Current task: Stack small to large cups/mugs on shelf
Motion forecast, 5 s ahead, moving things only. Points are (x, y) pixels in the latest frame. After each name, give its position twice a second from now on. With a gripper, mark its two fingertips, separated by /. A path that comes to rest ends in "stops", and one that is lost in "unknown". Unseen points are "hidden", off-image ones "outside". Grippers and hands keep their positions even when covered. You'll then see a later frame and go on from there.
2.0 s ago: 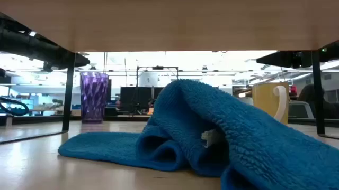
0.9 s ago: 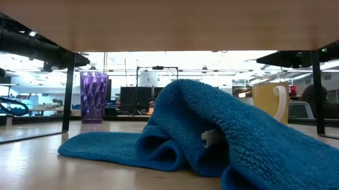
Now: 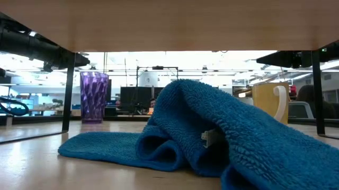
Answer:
right gripper: (256, 60)/(257, 62) (256, 60)/(257, 62) (256, 60)/(257, 62) outside outside outside outside outside outside outside (198, 71)/(194, 69)

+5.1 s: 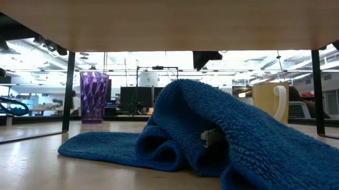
orange faceted cup: hidden hidden hidden hidden hidden hidden hidden hidden (235, 49) (240, 68) (245, 88)
right gripper: (198, 71)/(194, 69) (196, 84)/(191, 82) (195, 90)/(190, 87) (194, 91)/(190, 89) (195, 97)/(193, 96) (194, 98)/(193, 97) (207, 77)/(206, 76) (220, 56)/(219, 55) (233, 35)/(232, 34) (240, 56)/(241, 56) (247, 77)/(249, 77)

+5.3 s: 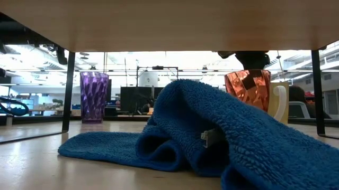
yellow mug with white handle: (271, 104) (271, 104) (271, 104) (271, 104) (271, 104) (271, 104) (271, 104) (269, 104) (266, 103) (244, 82) (209, 64)
right gripper: (251, 90)/(254, 90) (249, 90)/(256, 90) (245, 85)/(258, 84) (251, 67)/(251, 64) (258, 67)/(257, 64) (267, 78)/(270, 76) (275, 89)/(284, 89) (276, 94)/(281, 94) (274, 94)/(277, 94) (251, 71)/(254, 71) (216, 52)/(218, 52)

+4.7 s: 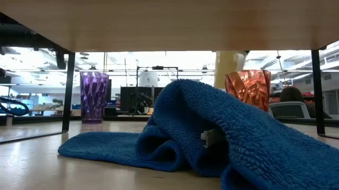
yellow mug with white handle: (229, 68) (195, 62) (191, 62) (193, 64) (194, 67) (194, 69) (188, 73) (182, 81) (181, 87) (179, 94) (177, 97)
right gripper: (236, 56)/(239, 56) (202, 49)/(204, 50) (197, 48)/(199, 49) (198, 50)/(200, 50) (199, 52)/(202, 52) (199, 53)/(201, 53) (193, 58)/(195, 58) (188, 66)/(190, 67) (186, 73)/(188, 74) (184, 81)/(186, 81) (182, 85)/(185, 85)

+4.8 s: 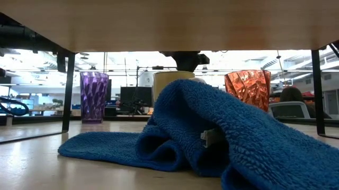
right gripper: (183, 85)/(185, 85) (182, 85)/(185, 85) (179, 85)/(190, 85) (180, 77)/(188, 78) (187, 66)/(185, 64) outside outside outside outside outside outside

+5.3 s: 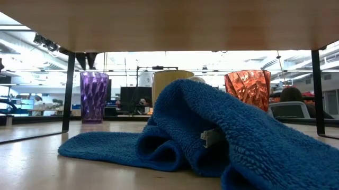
tall purple faceted cup: (94, 97) (94, 97) (94, 97) (95, 96) (99, 93) (107, 77) (128, 27) hidden hidden hidden hidden
left gripper: (91, 69)/(85, 71) (91, 73)/(83, 75) (90, 77)/(81, 79) (90, 80)/(81, 82) (91, 80)/(85, 81) (97, 68)/(94, 68) (115, 20)/(112, 21) outside outside outside outside

